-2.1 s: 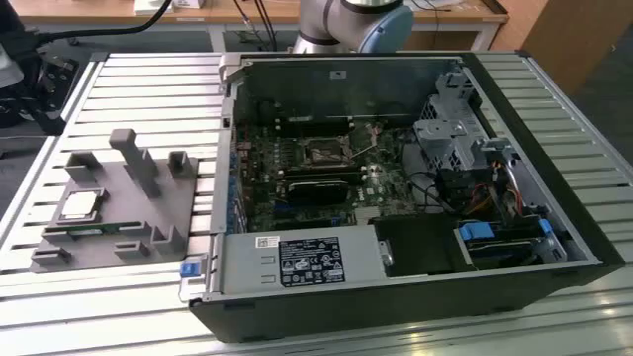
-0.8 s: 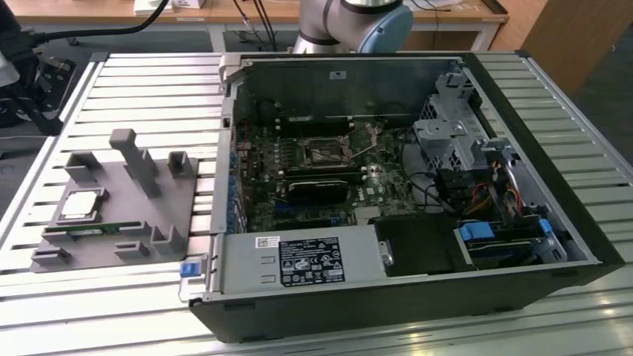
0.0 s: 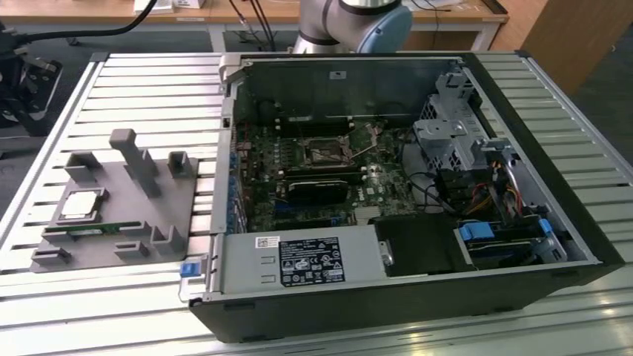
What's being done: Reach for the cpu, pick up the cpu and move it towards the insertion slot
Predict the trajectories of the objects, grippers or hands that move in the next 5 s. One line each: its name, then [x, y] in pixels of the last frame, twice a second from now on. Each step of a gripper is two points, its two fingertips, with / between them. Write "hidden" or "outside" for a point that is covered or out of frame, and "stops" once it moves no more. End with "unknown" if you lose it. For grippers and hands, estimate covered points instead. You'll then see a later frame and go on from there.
black two-finger gripper: [41, 134]/[46, 120] [30, 135]/[39, 123] [21, 137]/[33, 126] [15, 139]/[35, 130] [10, 142]/[38, 135] [4, 144]/[40, 140] [0, 147]/[42, 144] [2, 149]/[44, 146] [3, 151]/[47, 148] [5, 154]/[49, 151] [7, 156]/[52, 153]

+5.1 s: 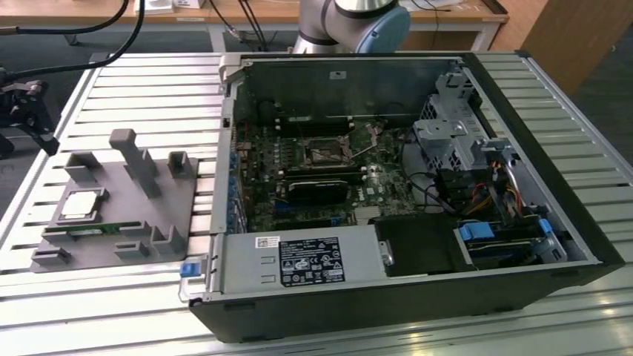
black two-finger gripper: [7, 156]/[52, 153] [9, 159]/[54, 156] [10, 161]/[57, 158] [12, 163]/[59, 160] [14, 165]/[61, 163] [16, 168]/[63, 165] [18, 170]/[64, 167] [20, 172]/[66, 169] [22, 175]/[68, 172] [25, 177]/[70, 174] [27, 179]/[71, 176]

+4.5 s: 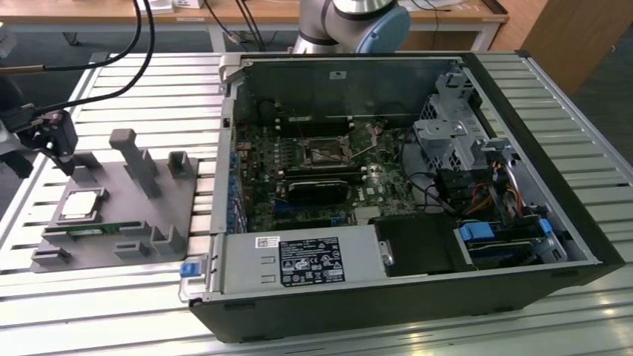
black two-finger gripper: [25, 177]/[70, 174] [27, 179]/[71, 176] [28, 180]/[73, 178] [30, 182]/[74, 180] [31, 184]/[74, 181] [32, 186]/[76, 183] [34, 187]/[76, 184] [34, 188]/[77, 185] [35, 190]/[78, 187] stops

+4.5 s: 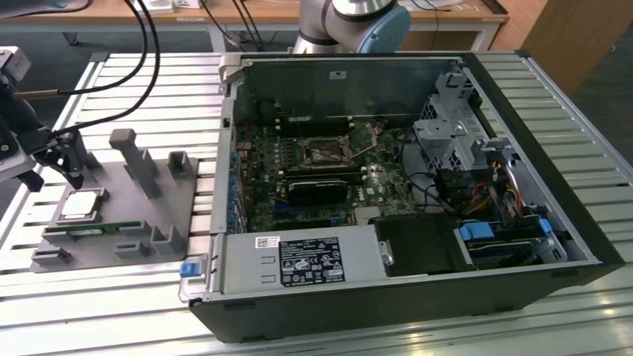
black two-finger gripper: [37, 191]/[79, 188] [37, 192]/[81, 189] [37, 193]/[82, 190] [37, 195]/[84, 191] [38, 196]/[85, 192] [39, 197]/[86, 194] [41, 199]/[88, 195] [42, 200]/[89, 197] [44, 202]/[90, 199] [46, 204]/[92, 201] [48, 206]/[94, 202]

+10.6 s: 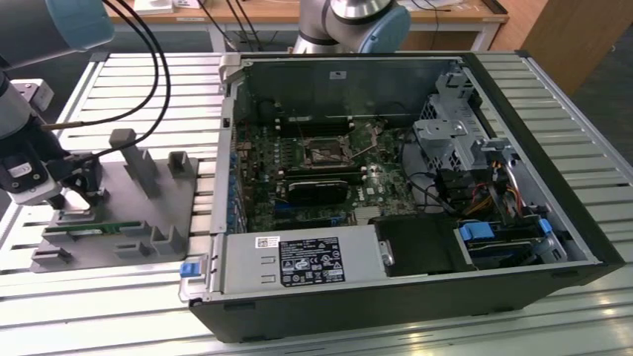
silver square CPU: [76, 201] [73, 198] [70, 195] [67, 193] [65, 190] [62, 187] [60, 184] [58, 182] [56, 181] stops
black two-finger gripper: [60, 208]/[94, 205] [58, 205]/[92, 202] [55, 203]/[89, 200] [52, 201]/[87, 198] [49, 198]/[85, 195] [46, 195]/[83, 192] [44, 193]/[80, 190] [42, 191]/[79, 188] [40, 190]/[77, 187] stops

